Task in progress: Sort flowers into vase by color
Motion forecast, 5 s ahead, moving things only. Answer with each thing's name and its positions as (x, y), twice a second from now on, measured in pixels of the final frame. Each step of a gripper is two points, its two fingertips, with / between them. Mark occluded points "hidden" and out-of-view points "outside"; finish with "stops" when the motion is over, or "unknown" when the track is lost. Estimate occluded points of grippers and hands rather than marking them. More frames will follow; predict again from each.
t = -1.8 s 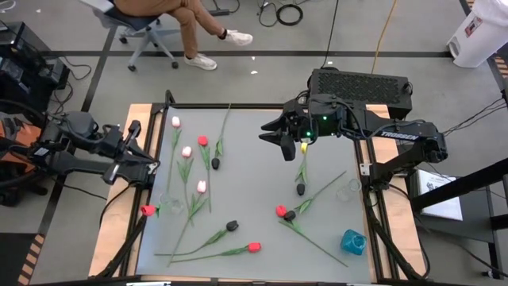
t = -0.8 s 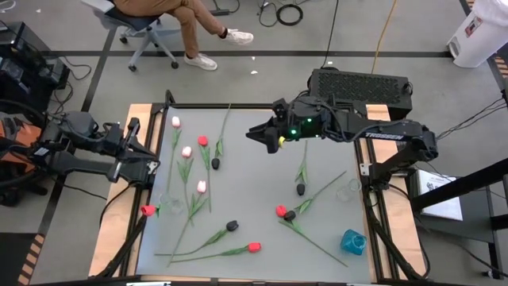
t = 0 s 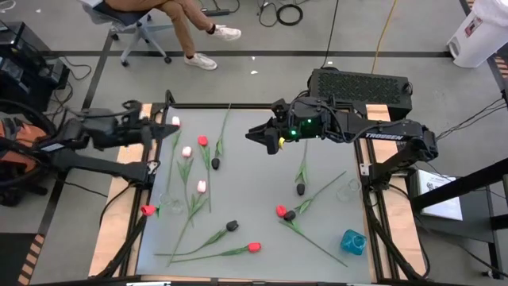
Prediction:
robot's left gripper: (183, 129)/(183, 129) (190, 129)/(190, 129) (190, 147)/(190, 147) (196, 151)/(198, 152) (190, 154)/(199, 157) (195, 159)/(204, 162) (200, 160)/(208, 162) (202, 158)/(210, 159) (200, 155)/(208, 155) (203, 160)/(211, 161) (203, 160)/(211, 161)
robot's right gripper: (246, 136)/(248, 132) (247, 142)/(249, 137) (252, 148)/(254, 143) (253, 149)/(255, 143) (255, 151)/(258, 145) stops

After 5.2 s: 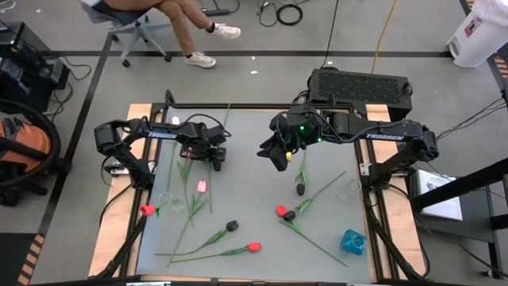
red tulip: (207, 168) (206, 168) (207, 166) (210, 160) (213, 149) (209, 141) (200, 139) (176, 151) (157, 160) (153, 161) (153, 161)
robot's left gripper: (203, 160)/(211, 161) (207, 162)/(209, 162) (212, 159)/(213, 159) (215, 151)/(216, 152) (215, 144)/(215, 144) (213, 134)/(213, 134) (205, 133)/(205, 134) (178, 152)/(178, 153) (159, 161)/(158, 161) (162, 157)/(162, 158) (157, 161)/(156, 162)

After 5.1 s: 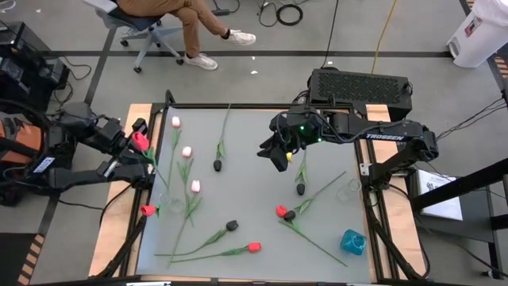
red tulip: (152, 161) (148, 168) (145, 174) (144, 178) (146, 180) (156, 184) (163, 187) (166, 187) (166, 187) (166, 188) (167, 194)
robot's left gripper: (156, 161)/(155, 162) (151, 170)/(151, 171) (146, 179)/(145, 180) (149, 183)/(148, 184) (150, 184)/(149, 185) (158, 186)/(157, 187) (165, 188)/(164, 189) (167, 186)/(166, 187) (167, 186)/(165, 188) (167, 186)/(164, 189) (170, 183)/(160, 194)

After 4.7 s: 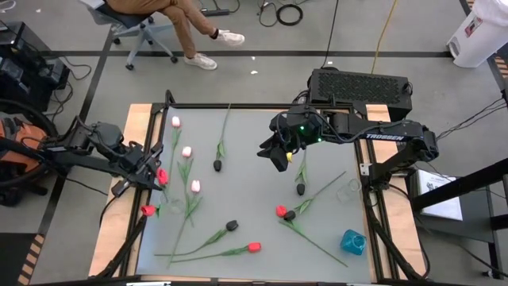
red tulip: (167, 189) (167, 197) (167, 205) stops
robot's left gripper: (168, 185)/(162, 191) (170, 182)/(160, 194) (165, 170)/(154, 184) (160, 158)/(151, 173) (173, 139)/(170, 153) (183, 127)/(186, 139) (195, 120)/(200, 132) (197, 112)/(203, 123) (201, 124)/(204, 136) (204, 133)/(209, 143) (201, 142)/(210, 148)

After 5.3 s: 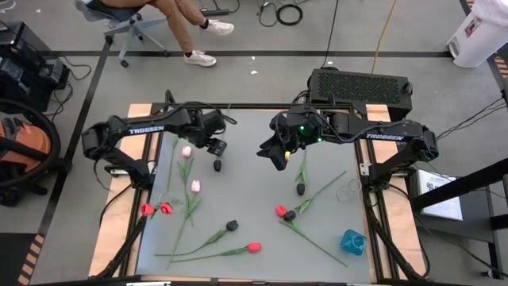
black tulip: (221, 141) (221, 141) (221, 141) (221, 141) (221, 141) (221, 141) (221, 141) (223, 141) (226, 142) (228, 131) (230, 117)
robot's left gripper: (204, 145)/(213, 149) (212, 153)/(221, 156) (214, 150)/(224, 152) (215, 146)/(225, 148) (212, 145)/(222, 147) (215, 149)/(224, 151) (215, 151)/(224, 153) (221, 153)/(222, 153) (221, 153)/(222, 154) (221, 149)/(221, 149) (220, 138)/(220, 138)

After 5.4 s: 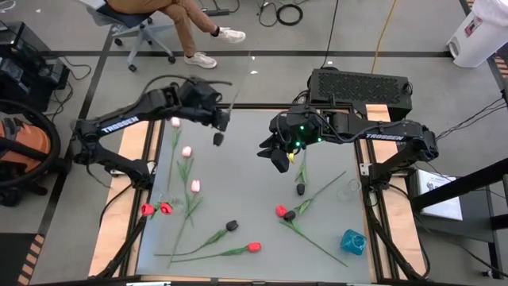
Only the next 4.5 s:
black tulip: (231, 106) (232, 120) (234, 134) (239, 149) (249, 150) (256, 148) (258, 147) stops
robot's left gripper: (228, 119)/(228, 119) (231, 128)/(231, 128) (230, 141)/(230, 141) (234, 160)/(234, 159) (246, 156)/(246, 156) (252, 154)/(252, 154) stops
robot's right gripper: (257, 154)/(259, 147) (258, 155)/(258, 146) (254, 152)/(253, 142) (254, 146)/(252, 135) (257, 155)/(255, 144) (259, 156)/(256, 146) (259, 151)/(257, 140) (258, 148)/(257, 144) (258, 149)/(258, 149) (258, 149)/(258, 149)

